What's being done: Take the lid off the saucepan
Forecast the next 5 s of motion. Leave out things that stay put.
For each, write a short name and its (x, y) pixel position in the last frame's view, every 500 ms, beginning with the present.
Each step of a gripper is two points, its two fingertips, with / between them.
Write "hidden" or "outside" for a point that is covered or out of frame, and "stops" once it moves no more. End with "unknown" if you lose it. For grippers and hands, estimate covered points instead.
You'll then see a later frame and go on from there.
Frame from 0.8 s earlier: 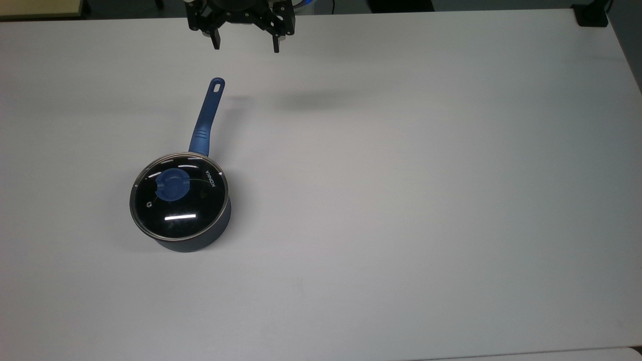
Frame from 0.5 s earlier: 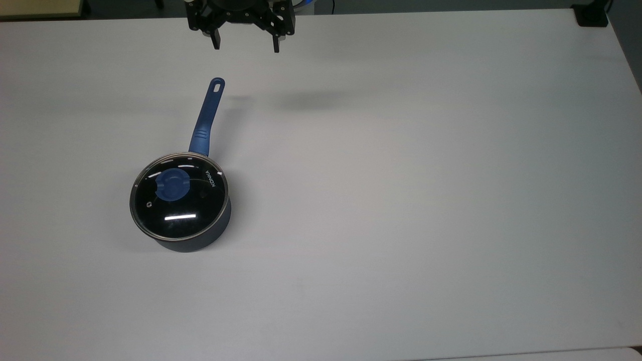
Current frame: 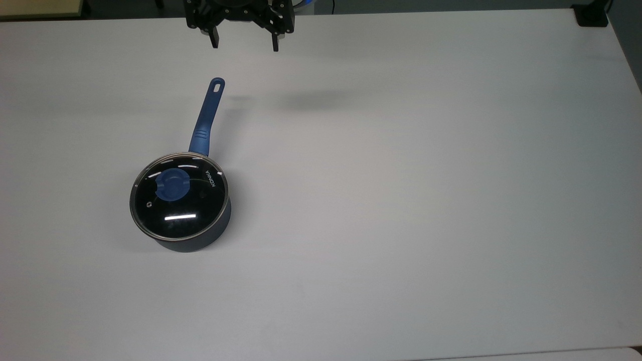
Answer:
glass lid with blue knob: (179, 196) (179, 196) (179, 196) (179, 196) (179, 196) (178, 196) (178, 197) (177, 197) (176, 197) (173, 193) (232, 163)
gripper: (218, 45)/(273, 48) (188, 63)/(243, 68) (139, 124)/(192, 132) (130, 159)/(180, 167) (142, 174)/(192, 180) (150, 190)/(198, 193) (159, 195)/(194, 197) (166, 197)/(190, 198) (165, 197)/(189, 198) (161, 195)/(185, 196) (220, 163)/(245, 161)

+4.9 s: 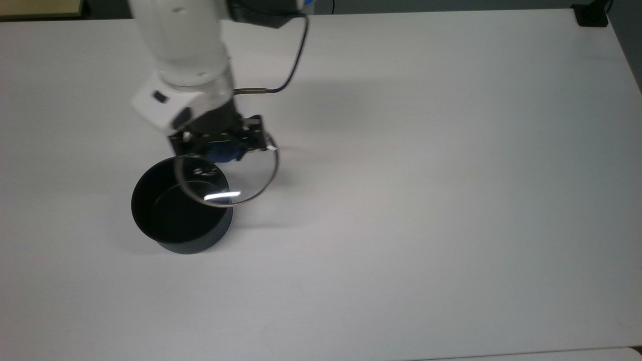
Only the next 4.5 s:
glass lid with blue knob: (227, 163) (274, 159) (293, 159) (300, 162) (306, 166) (309, 152) (310, 139) (309, 138) (308, 138) (303, 137)
gripper: (211, 165)/(235, 163) (271, 158)/(293, 154) (284, 157)/(305, 153) (292, 159)/(312, 154) (300, 166)/(319, 161) (299, 153)/(318, 148) (304, 140)/(322, 135) (298, 139)/(327, 130) (290, 139)/(330, 129) (260, 101)/(306, 99)

